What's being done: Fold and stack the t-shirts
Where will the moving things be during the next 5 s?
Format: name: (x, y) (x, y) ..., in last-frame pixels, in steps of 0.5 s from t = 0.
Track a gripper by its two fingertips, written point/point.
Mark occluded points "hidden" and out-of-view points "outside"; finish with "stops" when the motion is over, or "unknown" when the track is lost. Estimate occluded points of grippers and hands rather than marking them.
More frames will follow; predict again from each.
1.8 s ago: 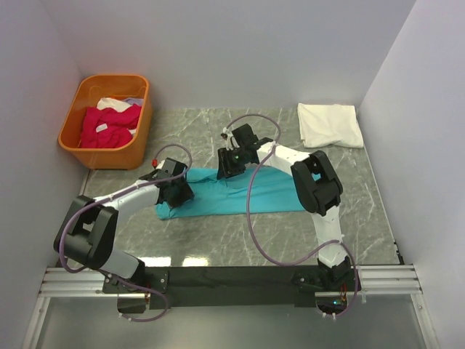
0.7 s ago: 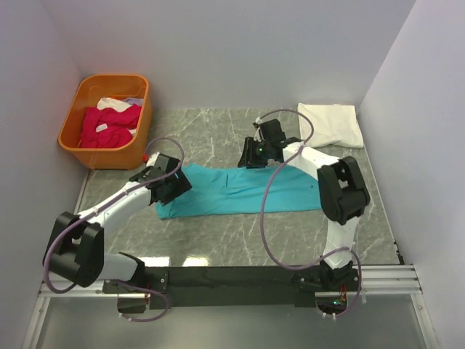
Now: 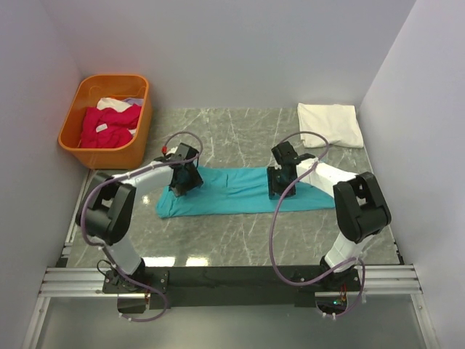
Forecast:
turquoise t-shirt: (245, 191) (246, 190) (233, 200) (233, 200) (234, 200) (231, 198) (222, 188) (219, 183) stops
robot's left gripper: (185, 193)/(199, 186) (191, 164)/(207, 159) (194, 145)/(210, 140) (187, 131)/(205, 124) (197, 155)/(212, 150) (202, 159)/(217, 154) (208, 143)/(225, 137) (204, 131)/(223, 125) (207, 184)/(222, 182) (224, 229)/(232, 229) (232, 238)/(239, 240)
robot's right gripper: (271, 198)/(281, 197) (260, 214)/(270, 211) (222, 233)/(231, 229) (240, 223)/(249, 219) (242, 234)/(248, 231) (232, 241)/(237, 238) (205, 233)/(210, 230) (238, 201)/(246, 199) (259, 202)/(266, 202) stops

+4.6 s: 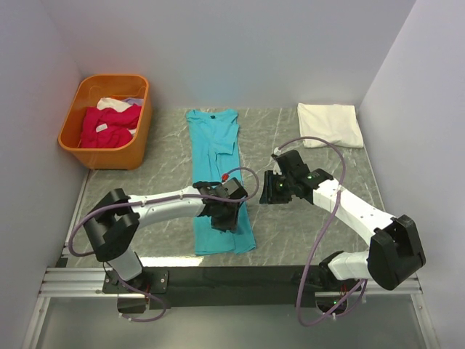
turquoise t-shirt: (219, 183) (219, 183) (219, 183) (219, 183) (219, 183) (219, 183) (216, 167) (216, 158) stops
robot's left gripper: (226, 231)/(234, 232) (229, 239)/(237, 241) (223, 235)/(232, 236) (192, 247)/(203, 246) (193, 247)/(204, 246) (199, 249)/(199, 249) (194, 208)/(194, 208) (192, 176)/(192, 176) (192, 171)/(192, 171) (188, 168)/(193, 166) (189, 169)/(203, 165)
robot's right gripper: (261, 202)/(267, 202) (261, 202)/(267, 202) (258, 214)/(264, 214) (248, 241)/(256, 241) (249, 244)/(253, 244) (251, 244)/(251, 244) (238, 203)/(238, 203) (240, 171)/(240, 171) (239, 171)/(239, 171) (237, 168)/(238, 168) (236, 158)/(242, 157)

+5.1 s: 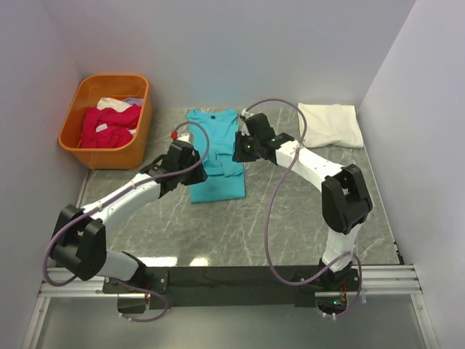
turquoise t-shirt: (216, 156) (216, 156) (216, 156) (216, 156) (216, 156) (216, 165) (217, 166) (217, 166) (217, 166) (217, 166) (217, 172)
robot's left gripper: (200, 177)/(206, 176) (208, 197)/(208, 197) (210, 197)/(211, 196) (201, 189)/(203, 189) (196, 198)/(196, 198) (190, 216)/(190, 216) (181, 220)/(197, 213) (191, 216)/(204, 212) (199, 213)/(201, 212) (201, 212)/(201, 212) (202, 222)/(202, 222)
robot's right gripper: (233, 160)/(237, 159) (230, 179)/(231, 179) (225, 150)/(227, 150) (229, 162)/(232, 163) (231, 195)/(233, 196) (242, 205)/(244, 206) (255, 190)/(264, 192) (252, 195)/(264, 196) (244, 202)/(255, 201) (244, 204)/(252, 204) (252, 210)/(252, 210)

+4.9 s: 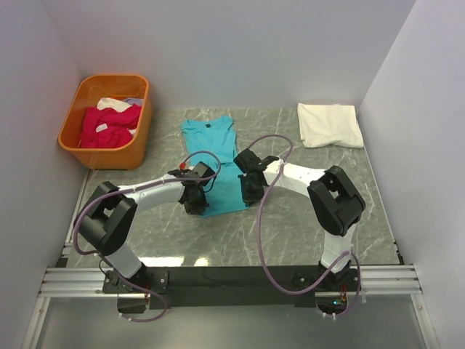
turquoise t-shirt: (217, 167) (218, 188) (218, 192) (215, 184) (215, 183) (216, 183) (215, 182) (211, 177) stops
robot's left gripper: (201, 214)/(201, 214) (208, 254)/(208, 254) (193, 210)/(193, 210) (182, 178)/(182, 178) (183, 176)/(183, 176) (173, 172)/(190, 164) (193, 180)/(197, 178) (189, 164)/(199, 160) (191, 157)/(198, 154) (190, 160)/(196, 156) (199, 171)/(204, 168)
robot's right gripper: (248, 205)/(248, 205) (263, 232)/(263, 232) (243, 190)/(243, 190) (232, 160)/(232, 160) (228, 157)/(228, 157) (232, 163)/(238, 162) (216, 163)/(219, 162) (223, 152)/(226, 152) (213, 142)/(216, 144) (220, 151)/(222, 153) (219, 158)/(220, 159)

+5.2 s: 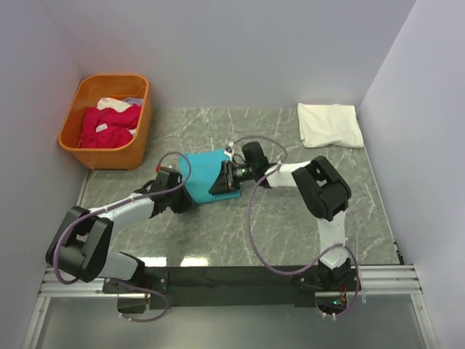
turquoise t-shirt: (210, 177) (211, 175) (212, 176) (213, 177) (213, 177) (211, 177) (217, 171) (271, 135) (293, 126) (311, 122) (318, 121)
robot's left gripper: (195, 206)/(197, 205) (190, 196)/(193, 194) (194, 201)/(195, 201) (174, 187)/(186, 179) (149, 172)/(170, 164) (143, 174)/(165, 166) (143, 174)/(164, 166) (143, 176)/(165, 169) (144, 180)/(165, 173) stops
robot's right gripper: (209, 192)/(211, 193) (223, 194)/(225, 195) (225, 191)/(227, 193) (229, 171)/(239, 171) (228, 173)/(241, 171) (226, 179)/(236, 176) (234, 173)/(235, 173) (288, 130)/(289, 130) (307, 116)/(308, 116) (326, 115)/(328, 115) (334, 115)/(336, 115)

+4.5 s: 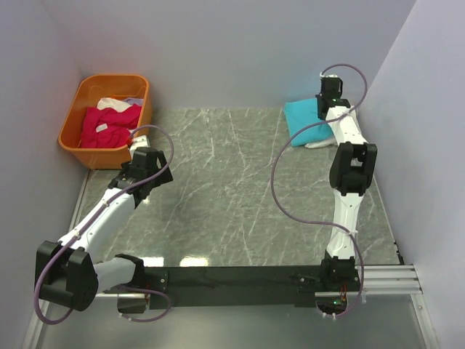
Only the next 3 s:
turquoise t-shirt: (312, 121) (318, 121) (322, 121) stops
robot's left gripper: (144, 181)/(166, 174) (144, 181)/(166, 175) (144, 182)/(166, 175) (144, 182)/(166, 175) (138, 174)/(162, 166) (92, 167)/(119, 153) (76, 199)/(99, 185)
robot's right gripper: (328, 116)/(329, 116) (335, 115)/(336, 115) (344, 119)/(346, 119) (342, 123)/(355, 125) (357, 101)/(374, 110) (370, 112)/(396, 129) (348, 160)/(375, 169)

